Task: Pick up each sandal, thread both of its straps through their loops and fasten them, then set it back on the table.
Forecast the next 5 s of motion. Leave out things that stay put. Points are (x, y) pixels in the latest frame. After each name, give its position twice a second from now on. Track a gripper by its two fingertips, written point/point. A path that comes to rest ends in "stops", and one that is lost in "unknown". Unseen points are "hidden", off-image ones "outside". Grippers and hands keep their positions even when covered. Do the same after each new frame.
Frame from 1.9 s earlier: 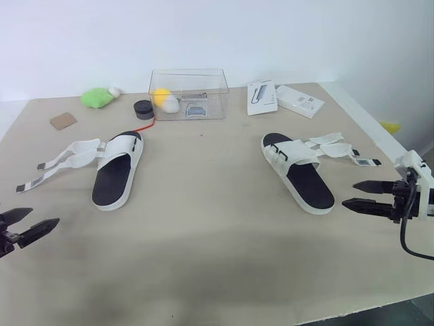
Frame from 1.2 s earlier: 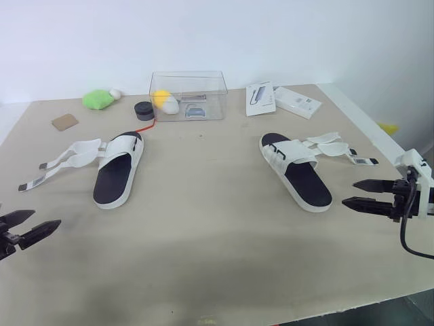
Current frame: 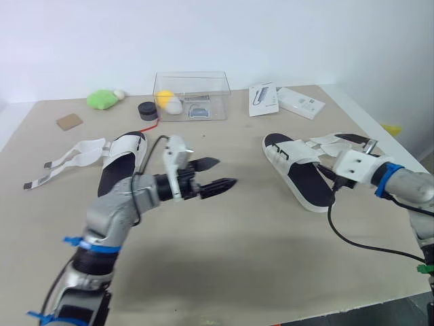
white and black sandal: (300, 170) (300, 170) (300, 170) (280, 181) (263, 198) (247, 215) stops
left gripper: (220, 160)/(238, 180) (231, 156)/(249, 175) (227, 153)/(246, 170) (206, 151)/(223, 168) (192, 153)/(209, 169) (178, 154)/(195, 170) (178, 159)/(193, 178) (196, 208)/(198, 211) (205, 217)/(208, 219) stops
right gripper: (334, 135)/(315, 165) (311, 137)/(297, 162) (298, 151)/(293, 160) (273, 164)/(277, 170) (255, 183)/(259, 187) (237, 202)/(242, 205) (238, 181)/(248, 206) (279, 130)/(267, 158) (263, 142)/(268, 161) (242, 145)/(248, 166) (243, 151)/(245, 153)

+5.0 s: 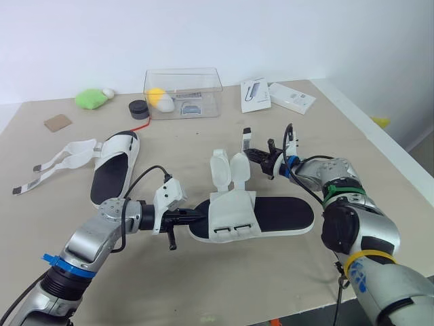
white and black sandal: (247, 213) (248, 214) (249, 215) (250, 217) (253, 217) (255, 217) (256, 217) (256, 215) (260, 216) stops
right gripper: (243, 151)/(245, 153) (237, 178)/(239, 180) (231, 205)/(233, 207) (232, 222)/(236, 233) (248, 211)/(258, 253) (233, 248)/(228, 274) (227, 262)/(225, 265) (239, 194)/(237, 196) (250, 196)/(249, 198) (252, 193)/(251, 195) (255, 195)/(254, 197)

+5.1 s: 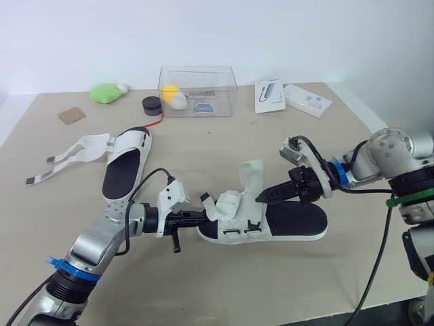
white and black sandal: (260, 217) (261, 219) (265, 228) (266, 230) (267, 230) (265, 229) (264, 217) (263, 209) stops
right gripper: (256, 199)/(255, 200) (257, 205)/(256, 206) (253, 215)/(252, 217) (257, 219)/(257, 224) (267, 219)/(269, 231) (270, 224)/(271, 236) (263, 215)/(262, 217) (266, 193)/(265, 202) (268, 205)/(268, 219) (270, 226)/(271, 244) (270, 243)/(272, 261)

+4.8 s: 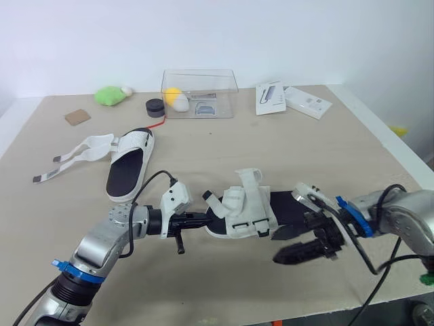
right gripper: (271, 238)/(273, 259) (270, 250)/(272, 264) (270, 261)/(272, 269) (271, 269)/(273, 274) (290, 234)/(289, 261) (284, 224)/(290, 253) (267, 247)/(276, 258) (268, 264)/(271, 266) (258, 238)/(261, 241) (245, 176)/(248, 176) (248, 167)/(250, 166)

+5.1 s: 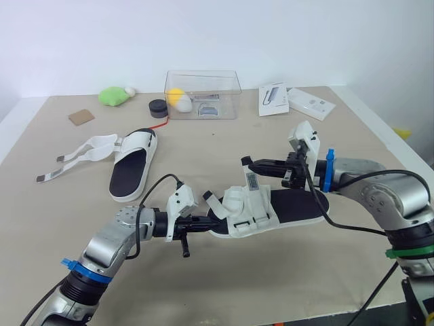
right gripper: (248, 166)/(250, 165) (251, 169)/(253, 168) (252, 173)/(254, 172) (256, 179)/(266, 170) (236, 170)/(238, 169) (228, 185)/(230, 182) (220, 199)/(221, 194) (212, 213)/(213, 207) (222, 196)/(224, 194) (225, 209)/(228, 210) (233, 226)/(244, 242)

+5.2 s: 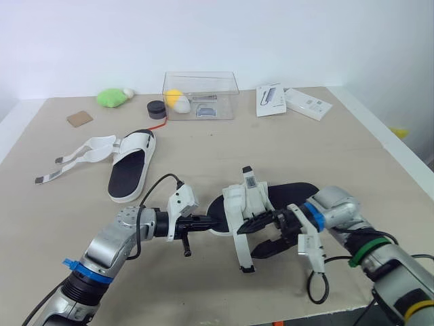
right gripper: (237, 232)/(250, 255) (258, 210)/(266, 251) (256, 249)/(260, 273) (250, 230)/(251, 242) (243, 211)/(241, 213) (237, 193)/(236, 195) (238, 190)/(236, 192) (236, 194)/(235, 196) (237, 200)/(236, 202) (239, 208)/(238, 210) (238, 211)/(237, 213)

